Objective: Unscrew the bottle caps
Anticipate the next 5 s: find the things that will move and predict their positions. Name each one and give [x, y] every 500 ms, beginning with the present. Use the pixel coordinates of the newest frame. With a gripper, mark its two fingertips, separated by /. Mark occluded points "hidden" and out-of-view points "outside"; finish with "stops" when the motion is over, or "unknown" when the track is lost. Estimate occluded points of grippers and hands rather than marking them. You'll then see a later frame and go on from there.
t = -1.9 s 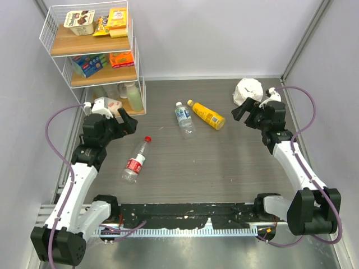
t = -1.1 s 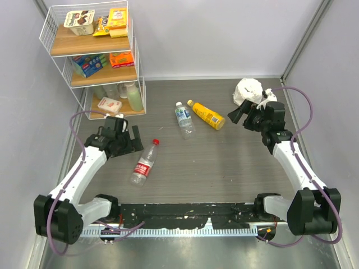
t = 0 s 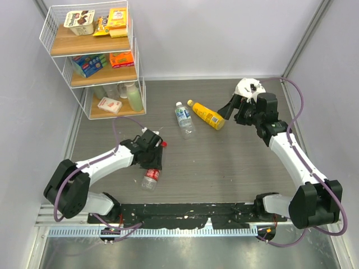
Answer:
clear bottle with red label: [154, 168] [169, 150] [169, 150] [170, 150] [173, 146] [172, 142] [170, 140] [170, 141] [167, 142] [162, 141] [160, 140]
red bottle cap: [164, 144] [179, 121] [180, 120] [181, 120] [182, 117] [181, 113] [178, 111] [177, 112] [174, 113] [170, 111] [169, 112]
robot's left gripper: [152, 168]/[161, 168] [168, 149]/[175, 151] [172, 147]/[178, 150] [169, 148]/[180, 154] [170, 156]/[179, 160] [171, 155]/[178, 158] [167, 153]/[175, 155] [166, 153]/[175, 156] [164, 153]/[173, 155] [154, 150]/[165, 153] [150, 149]/[161, 152]
robot's right gripper: [218, 112]/[234, 116] [191, 113]/[201, 115] [176, 119]/[180, 120] [176, 118]/[180, 119] [178, 115]/[182, 115] [177, 109]/[188, 110] [172, 107]/[187, 109] [170, 111]/[180, 112] [168, 110]/[179, 112] [162, 106]/[178, 108] [156, 108]/[171, 109]

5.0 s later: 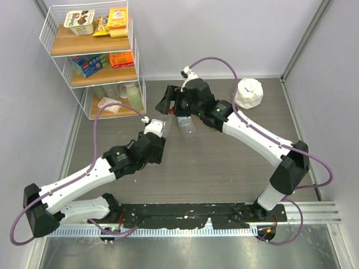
clear bottle with red label: [160, 140] [160, 140] [161, 140] [161, 141] [163, 142] [165, 143] [172, 146] [176, 147] [176, 147] [175, 145] [172, 144]
red bottle cap: [169, 112] [169, 112] [169, 112] [169, 112] [171, 114] [174, 116] [179, 118] [183, 118] [184, 120] [184, 120] [180, 119]
robot's left gripper: [150, 149]/[161, 152] [150, 148]/[161, 152] [151, 150]/[162, 153] [152, 150]/[163, 153] [151, 151]/[162, 154] [155, 154]/[165, 157] [166, 156]/[176, 161] [173, 158]/[182, 163] [174, 159]/[182, 164] [166, 156]/[176, 160] [161, 155]/[171, 159]
robot's right gripper: [156, 108]/[172, 109] [161, 110]/[172, 112] [161, 108]/[172, 110] [164, 107]/[170, 109] [165, 110]/[171, 110] [166, 112]/[170, 111] [174, 114]/[174, 111] [177, 113]/[177, 110] [179, 105]/[184, 100] [182, 94]/[198, 97] [173, 112]/[190, 114]

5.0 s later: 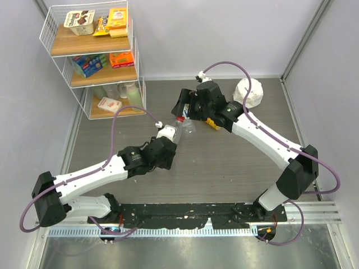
clear bottle with red label: [172, 144] [173, 144] [172, 144] [170, 144] [172, 143] [174, 144] [174, 146] [173, 146] [167, 155] [157, 162] [156, 162]
red bottle cap: [180, 119] [181, 119] [180, 119] [179, 118] [180, 117] [182, 116] [182, 118] [182, 119] [175, 126] [161, 132] [159, 132]
robot's left gripper: [160, 155]/[171, 159] [159, 155]/[170, 159] [159, 154]/[169, 158] [158, 155]/[168, 158] [162, 154]/[172, 158] [170, 154]/[179, 159] [170, 156]/[179, 161] [168, 158]/[177, 162] [161, 168]/[171, 172] [156, 177]/[165, 179] [154, 177]/[163, 179]
robot's right gripper: [173, 112]/[190, 115] [173, 115]/[183, 117] [174, 117]/[181, 118] [173, 117]/[179, 118] [174, 115]/[178, 115] [179, 114]/[180, 113] [178, 115]/[183, 111] [182, 109]/[193, 108] [195, 124]/[207, 124] [212, 140]/[226, 139] [203, 140]/[218, 141]

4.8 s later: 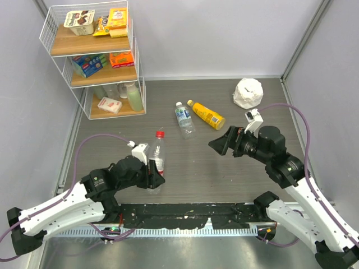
clear bottle with red label: [156, 164] [155, 159] [157, 157] [160, 155] [162, 154] [164, 156] [169, 158] [171, 159] [168, 159] [165, 158] [164, 157]
red bottle cap: [160, 134] [159, 131] [163, 129] [168, 127] [169, 126] [171, 128] [175, 131] [177, 132] [174, 133] [171, 132] [170, 133]
robot's left gripper: [155, 178]/[164, 180] [151, 174]/[161, 176] [150, 169]/[161, 171] [153, 166]/[163, 168] [155, 164]/[165, 167] [155, 165]/[165, 168] [163, 169]/[172, 172] [167, 168]/[176, 172] [163, 172]/[172, 175] [156, 171]/[166, 173] [154, 169]/[164, 172]
robot's right gripper: [209, 143]/[224, 143] [196, 136]/[211, 138] [175, 128]/[191, 129] [161, 123]/[177, 125] [162, 123]/[171, 125] [163, 125]/[168, 126] [169, 129]/[172, 128] [172, 126]/[174, 125] [173, 120]/[183, 120] [162, 116]/[179, 116] [161, 128]/[178, 128]

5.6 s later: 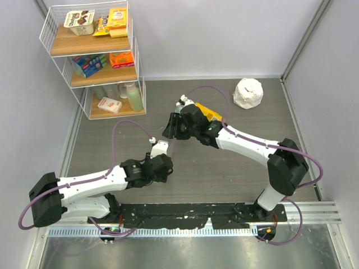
clear bottle with red label: [165, 159] [165, 159] [167, 160] [171, 160] [173, 159] [170, 160] stops
red bottle cap: [172, 134] [172, 133] [175, 135] [178, 135] [180, 134] [178, 134] [186, 153] [190, 167] stops
robot's left gripper: [155, 170]/[165, 173] [155, 170]/[165, 173] [156, 171]/[167, 173] [163, 171]/[173, 174] [166, 170]/[175, 173] [161, 174]/[171, 176] [157, 175]/[167, 177] [157, 174]/[167, 177] [160, 171]/[170, 174] [161, 172]/[170, 175] [162, 173]/[172, 176]
robot's right gripper: [163, 134]/[172, 135] [163, 132]/[172, 132] [167, 133]/[173, 132] [177, 132]/[179, 132] [177, 130]/[180, 130] [178, 123]/[183, 123] [176, 122]/[186, 122] [168, 136]/[178, 135] [167, 140]/[175, 139] stops

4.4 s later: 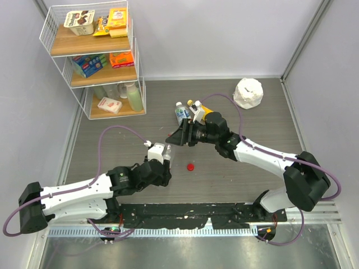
clear bottle with red label: [166, 160] [167, 160] [169, 160] [173, 156] [185, 149] [203, 139] [213, 132] [216, 132] stops
robot's right gripper: [166, 141]/[174, 140] [168, 139]/[172, 139] [169, 139]/[174, 139] [174, 135]/[179, 135] [186, 129]/[192, 127] [208, 117]/[217, 116] [217, 114]/[226, 113] [216, 118]/[224, 117] [218, 118]/[226, 117] [212, 111]/[234, 111] [205, 109]/[227, 106]

